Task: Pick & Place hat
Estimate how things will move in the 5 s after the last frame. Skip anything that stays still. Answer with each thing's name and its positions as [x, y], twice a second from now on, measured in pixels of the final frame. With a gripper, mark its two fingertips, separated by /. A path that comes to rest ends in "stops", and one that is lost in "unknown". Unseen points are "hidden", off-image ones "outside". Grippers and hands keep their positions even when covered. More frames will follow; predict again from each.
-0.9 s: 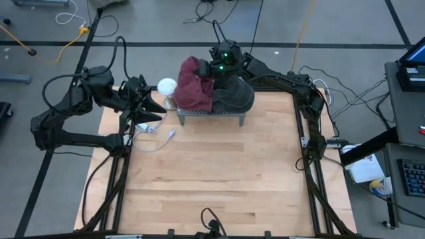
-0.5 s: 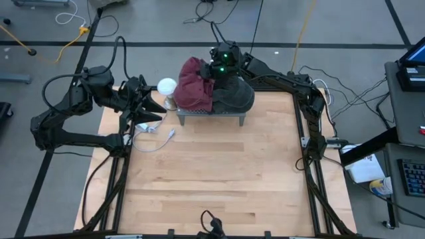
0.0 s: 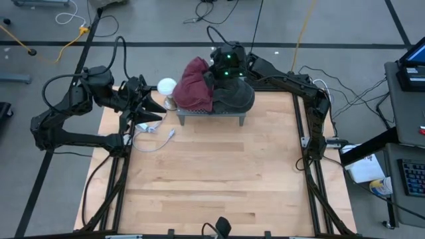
robot's left gripper: [166, 111]/[162, 118] [166, 112]/[162, 118] [166, 114]/[162, 121] [166, 115]/[162, 121] [166, 112]/[163, 118] [166, 109]/[163, 117] [164, 110]/[162, 118] [161, 118]/[160, 126] [163, 120]/[162, 127] [166, 120]/[165, 128] [166, 120]/[166, 128]
robot's right gripper: [203, 71]/[203, 71] [206, 74]/[206, 74] [203, 83]/[203, 82] [202, 82]/[205, 77] [204, 75]/[209, 67] [208, 97]/[212, 87] [210, 132]/[212, 122] [237, 140]/[237, 130] [253, 141]/[253, 133] [257, 142]/[258, 134] [262, 137]/[263, 129]

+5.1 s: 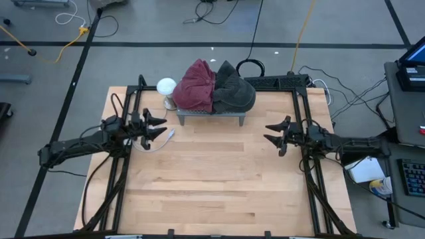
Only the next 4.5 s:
robot's right gripper: [263, 136]/[264, 128] [270, 131]/[273, 124] [268, 127]/[271, 120] stops

